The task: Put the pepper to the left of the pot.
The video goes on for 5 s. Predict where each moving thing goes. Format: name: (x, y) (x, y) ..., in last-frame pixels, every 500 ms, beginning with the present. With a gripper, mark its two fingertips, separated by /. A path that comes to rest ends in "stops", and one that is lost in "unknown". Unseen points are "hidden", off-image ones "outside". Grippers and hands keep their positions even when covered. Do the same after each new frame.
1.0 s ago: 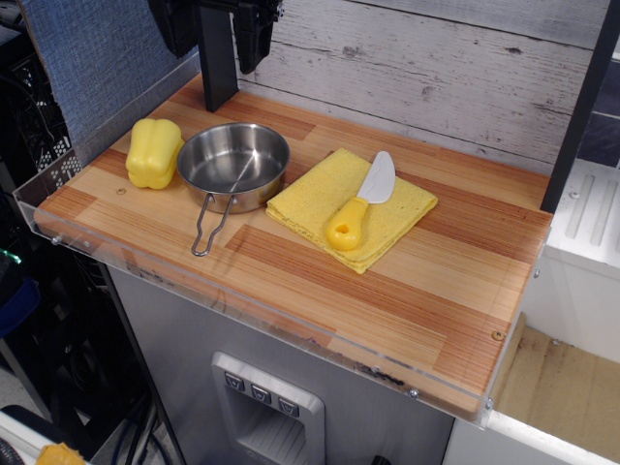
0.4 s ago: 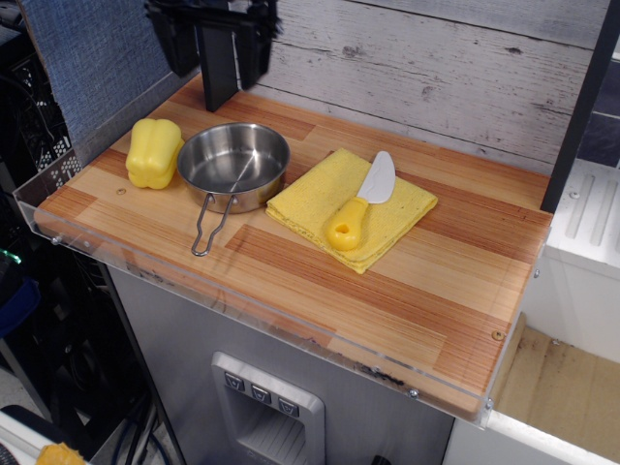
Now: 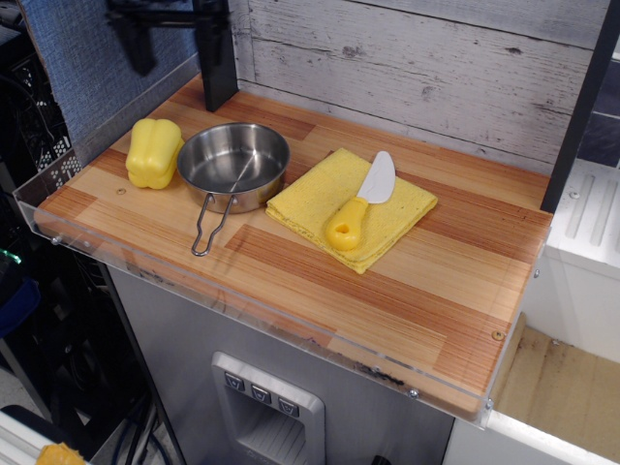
yellow bell pepper: (154, 153) (154, 153) (154, 153) (147, 153) (144, 153) (138, 155) (137, 155) (130, 110) (124, 65) (231, 87) (338, 152)
black robot gripper: (142, 74)/(207, 79) (112, 107)/(173, 112) (100, 116)/(162, 124) (106, 128)/(166, 136) (106, 127)/(165, 136) (106, 137)/(163, 147) (107, 139)/(163, 149) (96, 95)/(156, 101) (85, 51)/(150, 53) (196, 67)/(262, 74) (300, 129)/(373, 142)

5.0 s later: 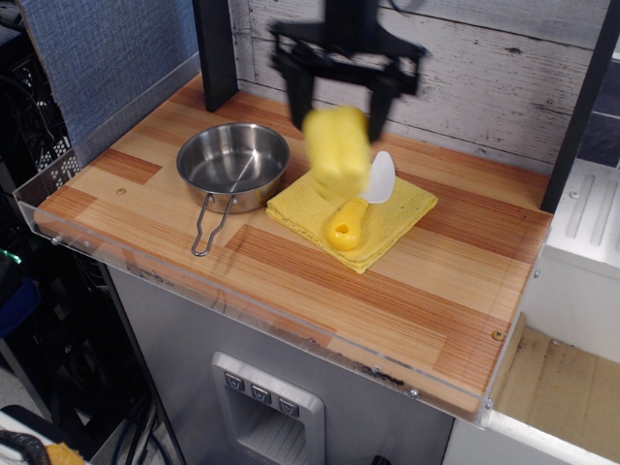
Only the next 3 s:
yellow bell pepper: (338, 152) (386, 210) (433, 268) (431, 274) stops
black robot gripper: (300, 129)/(373, 142) (349, 185)/(421, 205) (398, 240)/(469, 267) (342, 177)/(420, 195) (256, 73)/(334, 74) (244, 71)/(314, 82) (232, 69)/(294, 90)

